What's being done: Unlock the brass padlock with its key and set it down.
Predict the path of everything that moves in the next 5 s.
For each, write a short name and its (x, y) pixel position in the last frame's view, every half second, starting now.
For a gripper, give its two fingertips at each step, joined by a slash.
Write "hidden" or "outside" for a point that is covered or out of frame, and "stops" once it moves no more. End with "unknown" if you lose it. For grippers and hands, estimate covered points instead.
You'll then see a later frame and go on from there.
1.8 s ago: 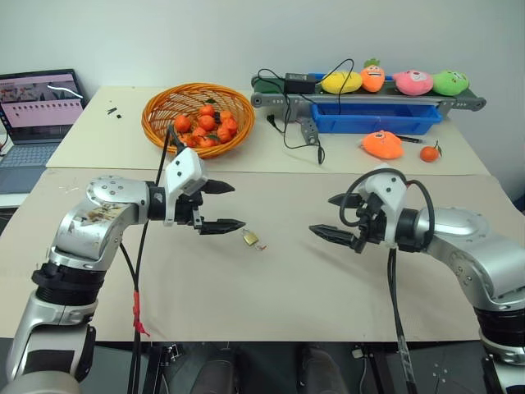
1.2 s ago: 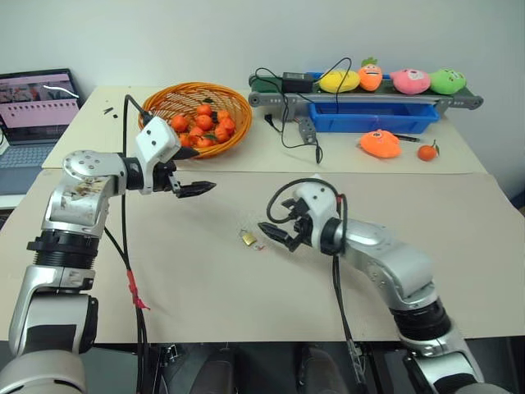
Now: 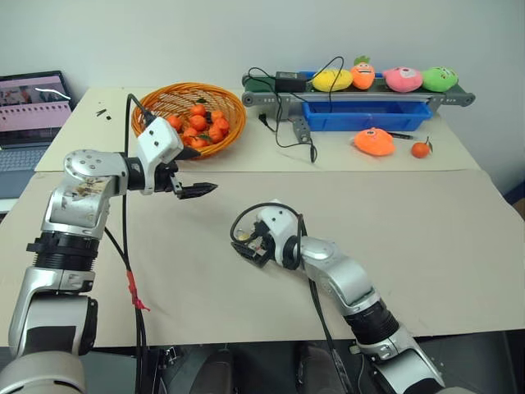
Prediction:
brass padlock: (244, 236) (244, 236) (250, 239) (246, 248) (245, 254) (250, 256) (254, 255) (255, 255) (255, 255) (261, 246) (287, 229)
small silver key: (252, 245) hidden hidden hidden (260, 258) (262, 258) (265, 257) (267, 257) (267, 257) (273, 250) (301, 230)
left gripper: (218, 186)/(202, 154) (218, 186)/(202, 154) (222, 193)/(207, 161) (227, 198)/(212, 167) (232, 199)/(218, 168) (239, 214)/(231, 183) (249, 251)/(253, 217) (255, 265)/(262, 236) (258, 263)/(262, 245) (266, 254)/(267, 241) (293, 237)/(293, 223)
right gripper: (231, 243)/(252, 227) (240, 242)/(251, 232) (249, 245)/(254, 236) (247, 254)/(250, 242) (250, 266)/(252, 240) (279, 264)/(284, 230) (323, 249)/(334, 219) (345, 241)/(360, 211) (351, 235)/(368, 206) (348, 235)/(366, 206) (331, 239)/(349, 208)

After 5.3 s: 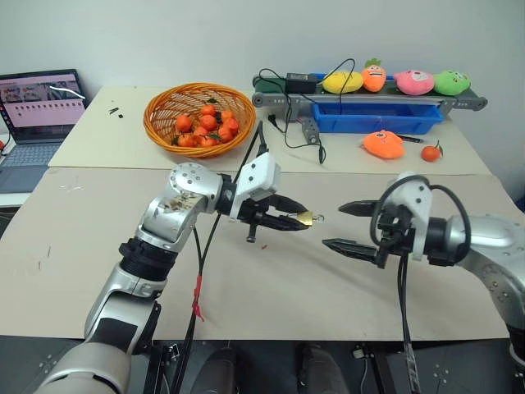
brass padlock: (302, 218) (312, 213) (311, 207) (304, 193) (307, 197) (305, 201) (306, 203) (306, 204) (305, 203) (304, 203) (301, 209)
small silver key: (317, 218) (326, 213) (324, 205) (315, 190) (318, 195) (316, 200) (317, 202) (318, 203) (318, 203) (316, 205) (314, 213)
left gripper: (309, 227)/(308, 212) (318, 222)/(317, 207) (317, 214)/(314, 202) (309, 198)/(304, 192) (311, 203)/(307, 196) (310, 208)/(306, 200) (311, 210)/(307, 203) (311, 212)/(307, 204) (310, 211)/(306, 202) (308, 211)/(305, 200) (306, 218)/(304, 203)
right gripper: (322, 241)/(338, 209) (322, 222)/(329, 208) (332, 212)/(340, 196) (320, 210)/(328, 192) (323, 208)/(328, 196) (322, 204)/(326, 193) (317, 208)/(325, 187) (314, 207)/(320, 189) (314, 206)/(317, 195) (312, 207)/(315, 201) (311, 214)/(313, 205)

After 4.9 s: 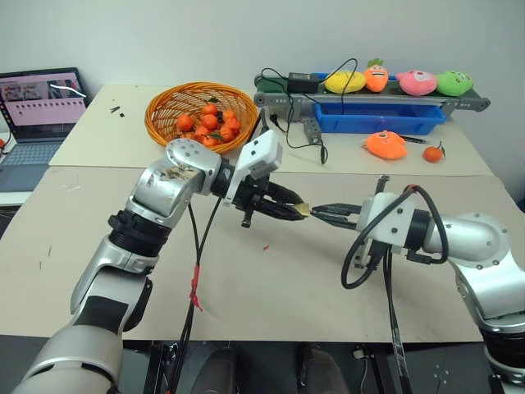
brass padlock: (300, 209) (303, 210) (312, 203) (307, 188) (313, 202) (315, 200) (315, 199) (320, 207) (317, 206) (314, 207) (313, 206)
small silver key: (314, 213) (316, 213) (325, 204) (319, 185) (324, 200) (326, 199) (326, 201) (331, 209) (329, 208) stops
left gripper: (305, 218)/(304, 203) (308, 218)/(306, 205) (317, 211)/(314, 200) (312, 193)/(307, 187) (317, 207)/(313, 202) (319, 205)/(314, 200) (317, 205)/(313, 199) (324, 213)/(319, 206) (321, 212)/(316, 205) (317, 212)/(312, 205) (314, 209)/(309, 201)
right gripper: (311, 213)/(313, 209) (312, 215)/(316, 193) (310, 221)/(316, 184) (315, 215)/(323, 177) (313, 209)/(321, 169) (312, 208)/(315, 185) (313, 208)/(313, 195) (308, 215)/(310, 185) (308, 214)/(310, 191) (308, 214)/(311, 198) (309, 212)/(313, 201)

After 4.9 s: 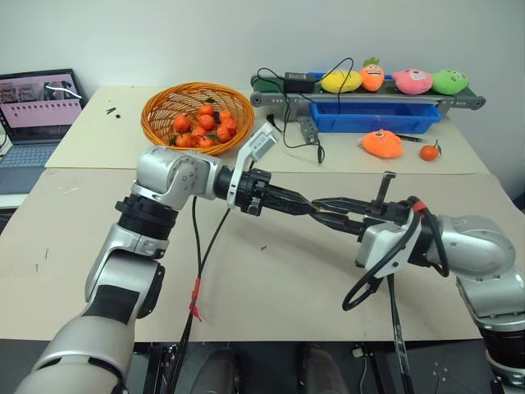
brass padlock: (313, 206) (314, 203) (316, 201) (319, 197) (313, 193) (315, 191) (316, 190) (316, 190) (314, 195) (313, 203) (312, 205)
small silver key: (324, 209) (328, 207) (332, 205) (337, 203) hidden hidden hidden hidden hidden hidden hidden
left gripper: (315, 211)/(311, 204) (308, 199)/(303, 190) (301, 188)/(295, 177) (295, 179)/(286, 166) (291, 209)/(283, 193) (294, 217)/(285, 197) (293, 206)/(287, 198) (306, 206)/(302, 201) (311, 201)/(308, 197) stops
right gripper: (308, 213)/(312, 201) (313, 210)/(316, 199) (317, 208)/(321, 197) (322, 204)/(326, 193) (318, 200)/(321, 188) (321, 199)/(323, 186) (322, 197)/(325, 185) (322, 196)/(324, 185) (320, 203)/(322, 192) (317, 211)/(320, 200) (316, 213)/(318, 202)

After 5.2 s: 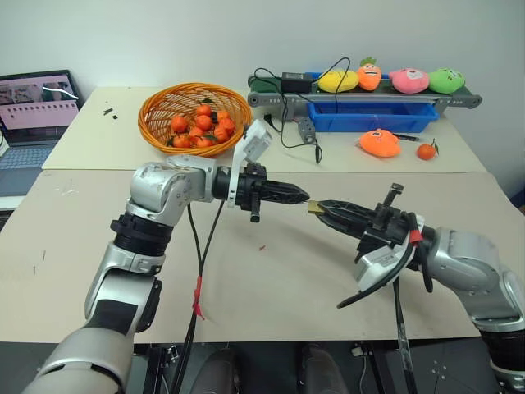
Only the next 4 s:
brass padlock: (312, 205) (322, 221) (303, 226) (282, 236) (277, 245) (294, 249) (295, 250) (298, 250) (299, 250)
left gripper: (310, 198)/(307, 195) (308, 199)/(304, 194) (295, 200)/(287, 183) (285, 204)/(274, 180) (285, 205)/(274, 182) (292, 205)/(280, 181) (284, 214)/(274, 187) (265, 235)/(258, 199) (254, 222)/(244, 187)
right gripper: (316, 213)/(317, 203) (325, 227)/(326, 218) (306, 233)/(308, 224) (285, 240)/(286, 232) (281, 250)/(281, 240) (297, 256)/(296, 240) (334, 261)/(333, 230) (351, 252)/(354, 221) (345, 247)/(351, 213)

